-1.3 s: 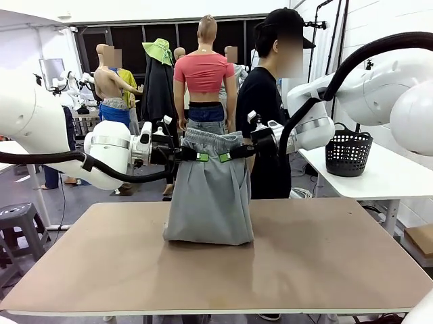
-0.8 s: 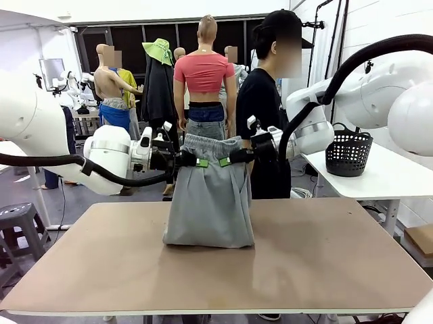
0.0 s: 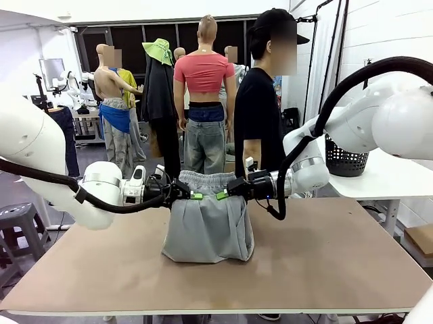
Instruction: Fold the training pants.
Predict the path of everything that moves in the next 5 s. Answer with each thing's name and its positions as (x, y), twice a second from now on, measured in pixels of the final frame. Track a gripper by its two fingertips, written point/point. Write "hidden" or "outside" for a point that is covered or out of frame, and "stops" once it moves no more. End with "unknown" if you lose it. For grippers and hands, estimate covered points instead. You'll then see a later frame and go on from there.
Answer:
gray training pants: (208, 219) (208, 222) (208, 225) stops
robot's left gripper: (203, 198)/(203, 199) (204, 199)/(204, 200) (202, 210)/(201, 212) (204, 211)/(204, 213) (206, 211)/(205, 213) (205, 206)/(204, 208) (206, 205)/(205, 207) (208, 207)/(207, 209) (208, 210)/(207, 211) (208, 210)/(208, 212) (200, 208)/(198, 216)
robot's right gripper: (216, 199)/(216, 197) (215, 200)/(215, 198) (214, 211)/(214, 208) (216, 211)/(216, 209) (215, 212)/(214, 210) (214, 206)/(213, 203) (214, 205)/(214, 203) (216, 205)/(216, 203) (217, 208)/(216, 206) (217, 209)/(216, 207) (228, 210)/(224, 200)

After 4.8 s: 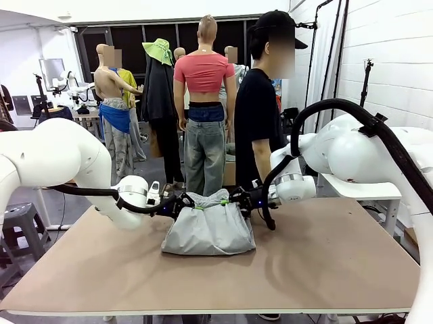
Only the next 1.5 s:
robot's left gripper: (204, 210)/(204, 214) (197, 204)/(193, 218) (178, 193)/(174, 214) (165, 189)/(160, 210)
robot's right gripper: (222, 210)/(220, 204) (233, 210)/(227, 194) (240, 204)/(232, 185) (245, 200)/(237, 182)

